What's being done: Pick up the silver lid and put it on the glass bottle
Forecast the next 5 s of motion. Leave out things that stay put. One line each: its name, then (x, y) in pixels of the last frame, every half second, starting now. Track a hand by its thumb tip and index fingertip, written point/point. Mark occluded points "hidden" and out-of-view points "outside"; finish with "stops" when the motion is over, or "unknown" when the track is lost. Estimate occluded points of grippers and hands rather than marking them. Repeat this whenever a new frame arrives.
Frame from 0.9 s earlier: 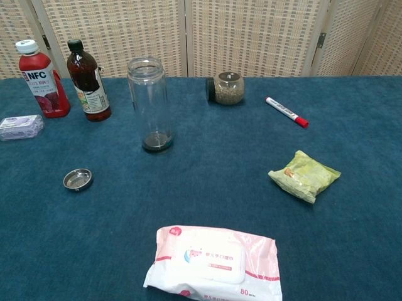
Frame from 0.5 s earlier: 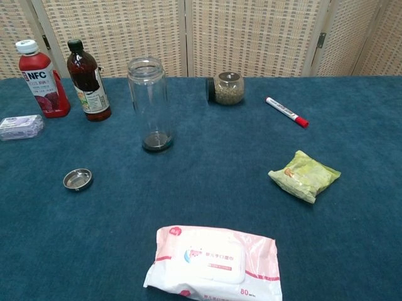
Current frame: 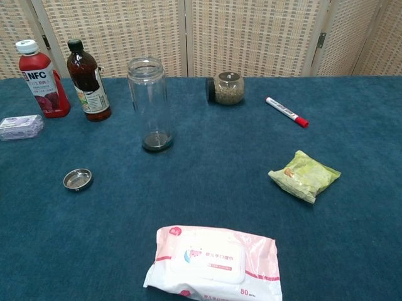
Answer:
silver metal lid: (78, 179) (78, 179) (78, 179) (78, 179) (78, 179) (78, 179) (78, 179) (78, 175) (77, 153) (88, 84) (113, 52)
robot hand: outside (12, 140)/(41, 115) (41, 159)/(60, 143) (63, 171)/(76, 162) (73, 176)/(83, 168) (77, 179)/(81, 172) (79, 178)/(80, 173) (78, 171)/(79, 168) (77, 146)/(77, 144) (88, 73)/(89, 71) (113, 40)/(114, 37)

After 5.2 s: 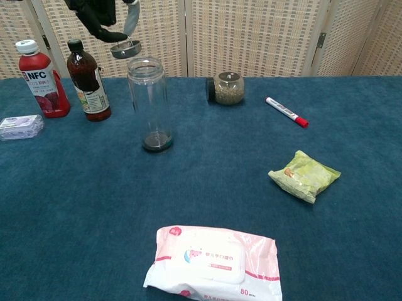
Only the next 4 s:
silver metal lid: (126, 50) (144, 51) (143, 59) (144, 63) (144, 65) (146, 68) stops
robot hand: (126, 37)/(128, 34) (144, 40)/(145, 38) (142, 49)/(144, 47) (143, 52)/(145, 50) (145, 53)/(146, 51) (144, 56)/(153, 55) (126, 45)/(140, 40) (77, 42)/(92, 31) outside

